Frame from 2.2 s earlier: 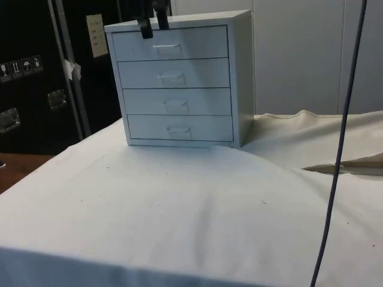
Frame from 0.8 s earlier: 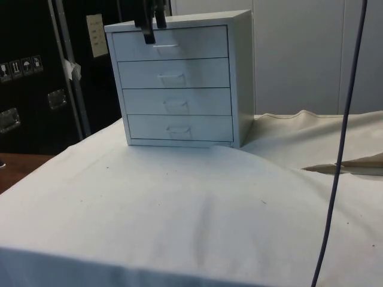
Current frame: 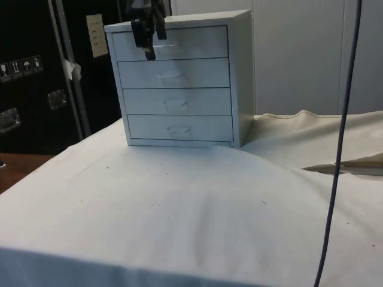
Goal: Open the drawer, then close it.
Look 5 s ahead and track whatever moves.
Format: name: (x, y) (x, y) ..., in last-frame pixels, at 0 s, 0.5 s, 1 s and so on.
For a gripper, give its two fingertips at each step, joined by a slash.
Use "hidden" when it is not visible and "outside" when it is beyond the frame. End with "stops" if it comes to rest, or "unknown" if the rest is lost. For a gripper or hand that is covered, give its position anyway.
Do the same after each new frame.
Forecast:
black robot gripper: (151, 59)/(162, 38) (152, 61)/(163, 40) (153, 64)/(164, 42) (152, 66)/(163, 44) (153, 67)/(164, 43) (155, 68)/(164, 44) (158, 63)/(164, 47) (161, 58)/(164, 49) (161, 54)/(162, 49) (157, 52)/(158, 47) (152, 54)/(153, 48)

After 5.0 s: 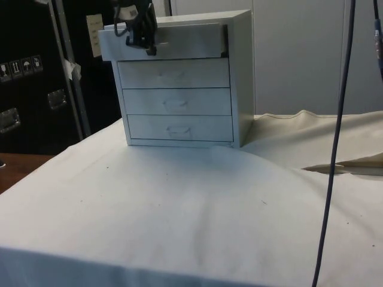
white metal drawer with handle: (165, 42) (161, 44) (158, 47) (155, 49) (153, 51) (155, 54) (157, 61) (158, 65) stops
black robot gripper: (152, 54)/(153, 48) (146, 57)/(148, 52) (141, 60)/(142, 55) (136, 64)/(137, 59) (132, 68)/(134, 60) (130, 74)/(136, 56) (125, 81)/(136, 51) (120, 91)/(133, 54) (119, 95)/(135, 61) (125, 92)/(136, 72) (132, 88)/(136, 82)

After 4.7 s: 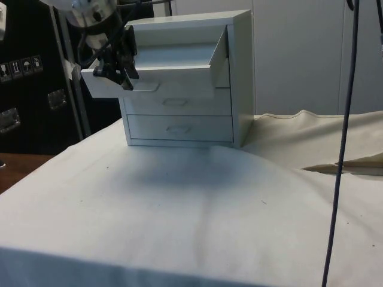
white metal drawer with handle: (158, 66) (158, 66) (158, 65) (159, 65) (159, 61) (160, 57) (162, 53) (164, 50) (167, 47) (169, 45) (171, 43)
black robot gripper: (129, 89)/(135, 78) (135, 88)/(136, 84) (138, 84)/(139, 80) (141, 80)/(142, 76) (144, 71)/(145, 67) (146, 63)/(147, 60) (149, 57)/(150, 53) (153, 50)/(154, 47) (157, 45)/(158, 42) (161, 42)/(162, 39) (163, 39)/(165, 36)

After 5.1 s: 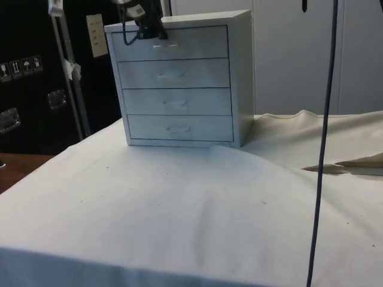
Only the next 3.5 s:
black robot gripper: (163, 38)/(165, 35) (157, 37)/(158, 33) (147, 39)/(148, 35) (140, 46)/(141, 42) (132, 53)/(134, 49) (126, 58)/(128, 54) (125, 60)/(129, 53) (122, 63)/(131, 51)

